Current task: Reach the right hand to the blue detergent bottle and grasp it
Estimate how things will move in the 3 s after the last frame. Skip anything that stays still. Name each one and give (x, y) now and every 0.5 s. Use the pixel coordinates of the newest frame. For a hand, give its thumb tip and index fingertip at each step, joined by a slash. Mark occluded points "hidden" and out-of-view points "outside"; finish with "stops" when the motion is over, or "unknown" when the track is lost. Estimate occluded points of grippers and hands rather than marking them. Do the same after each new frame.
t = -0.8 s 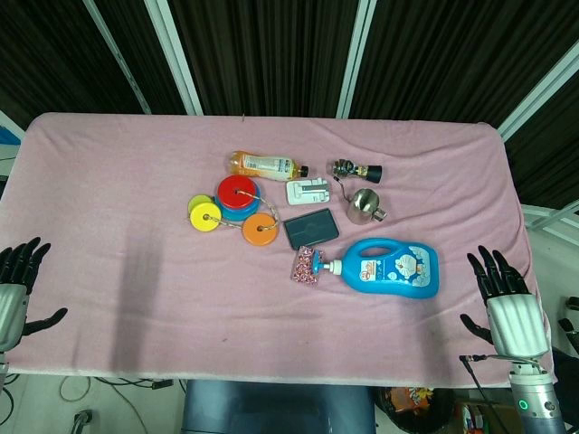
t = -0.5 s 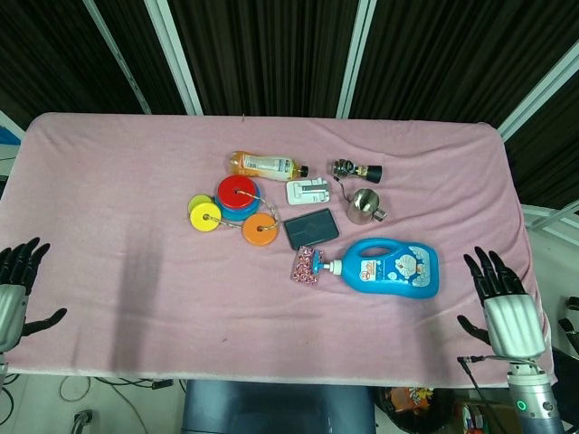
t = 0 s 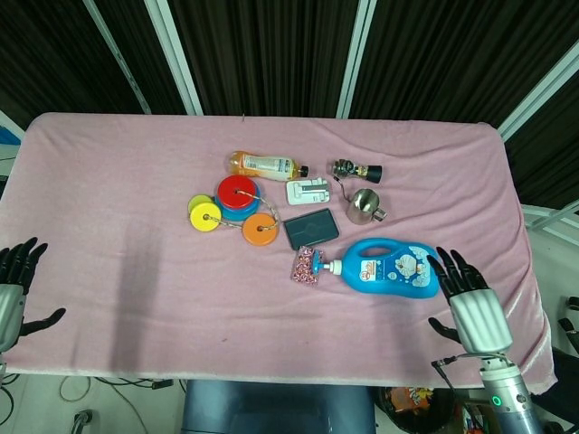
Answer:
blue detergent bottle: (386, 268) (386, 268) (387, 268) (388, 268) (386, 266) (373, 260) (359, 260)
right robot hand: (430, 319)/(428, 256) (365, 308)/(341, 252) (366, 302)/(343, 247) (367, 296)/(346, 243) (365, 293)/(347, 244) (351, 288)/(339, 236) (338, 290)/(336, 231)

